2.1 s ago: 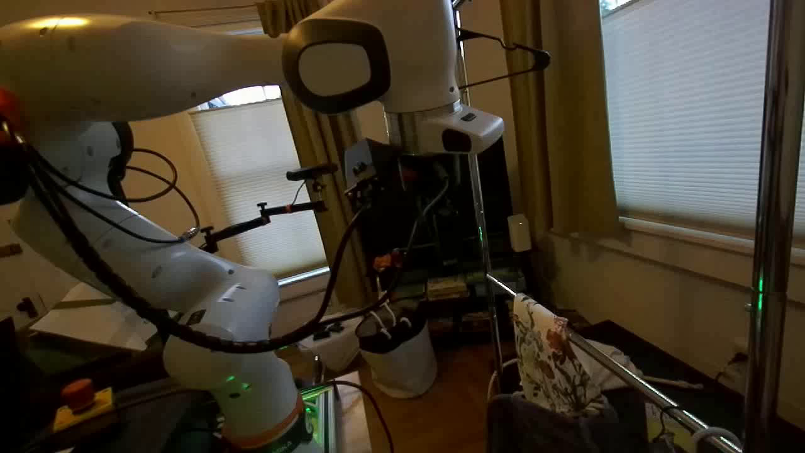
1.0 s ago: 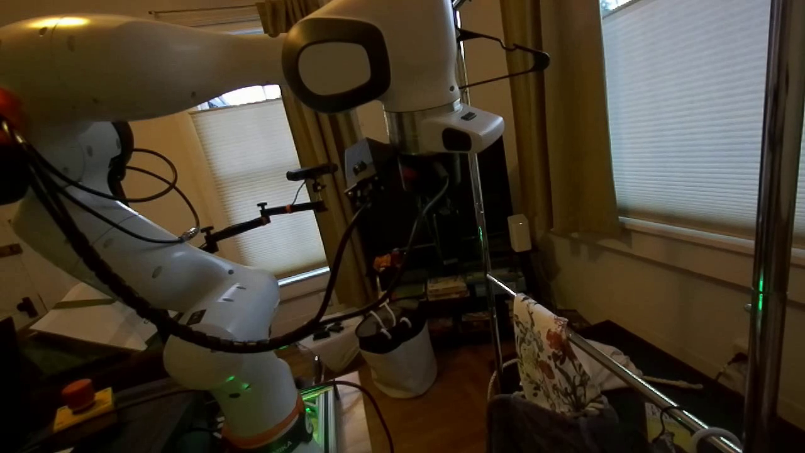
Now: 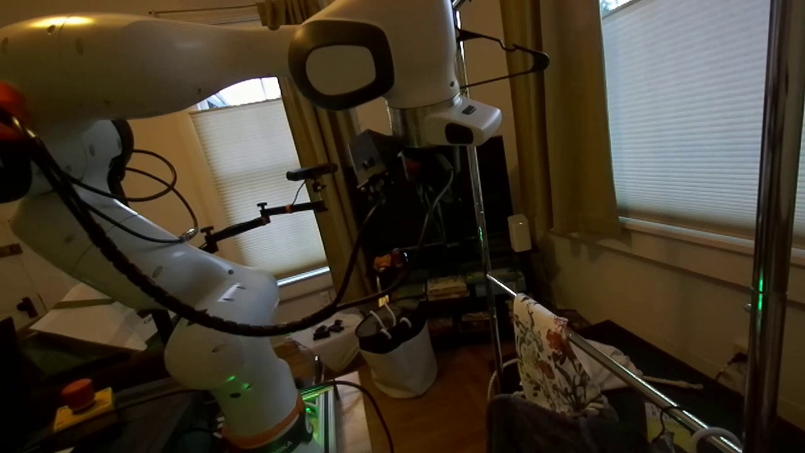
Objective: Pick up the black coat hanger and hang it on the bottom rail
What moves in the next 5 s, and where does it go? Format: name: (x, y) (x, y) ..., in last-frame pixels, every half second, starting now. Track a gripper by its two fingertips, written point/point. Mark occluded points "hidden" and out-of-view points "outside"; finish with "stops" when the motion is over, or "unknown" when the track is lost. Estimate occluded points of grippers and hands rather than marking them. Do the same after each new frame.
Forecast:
gripper: (452, 256)/(434, 225) (455, 232)/(434, 204) (455, 232)/(434, 204) (423, 179)/(397, 163) (408, 121)/(377, 113) (408, 86)/(381, 78) (407, 61)/(384, 63) (413, 64)/(392, 68) (418, 80)/(402, 82) (426, 93)/(415, 92) (420, 87)/(418, 87)

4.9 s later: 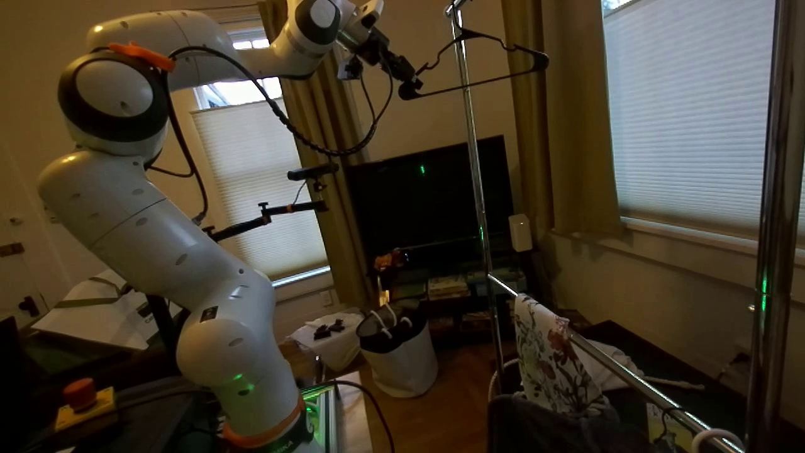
black coat hanger: (473, 59) (481, 53) (489, 46) (497, 39) (498, 24) (497, 28) (501, 29) (514, 13) (528, 2) (530, 5) (529, 35)
gripper: (421, 86)/(417, 86) (423, 84)/(422, 84) (427, 56)/(426, 56) (440, 79)/(439, 79) (441, 64)/(440, 64) (432, 59)/(432, 59) (428, 69)/(428, 69) (435, 38)/(435, 38) (454, 1)/(454, 2) (442, 19)/(443, 19) (436, 47)/(438, 47)

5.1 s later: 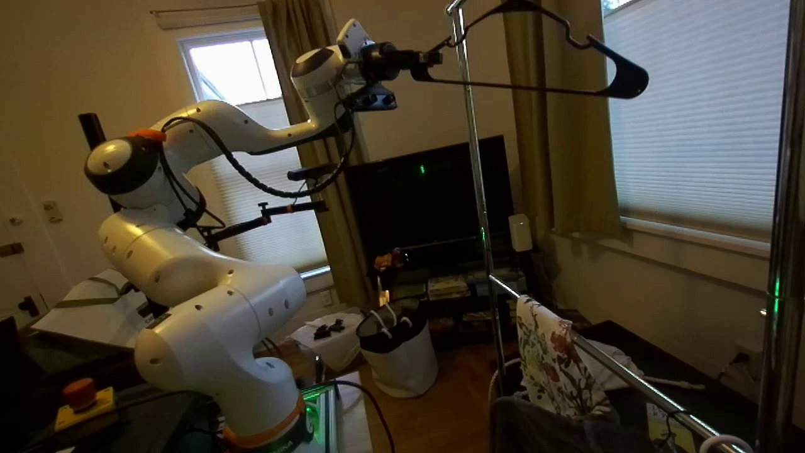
black coat hanger: (528, 47) (540, 102) (516, 157) (485, 179) (477, 192) (447, 223) (426, 252) (435, 272) (456, 282) (476, 293) (493, 292)
gripper: (440, 56)/(441, 56) (465, 96)/(466, 96) (459, 138)/(459, 137) (437, 145)/(437, 145) (433, 160)/(433, 160) (399, 180)/(398, 179) (399, 230)/(398, 230) (406, 240)/(405, 239) (430, 253)/(429, 253) (442, 270)/(441, 269) (444, 269)/(440, 266)

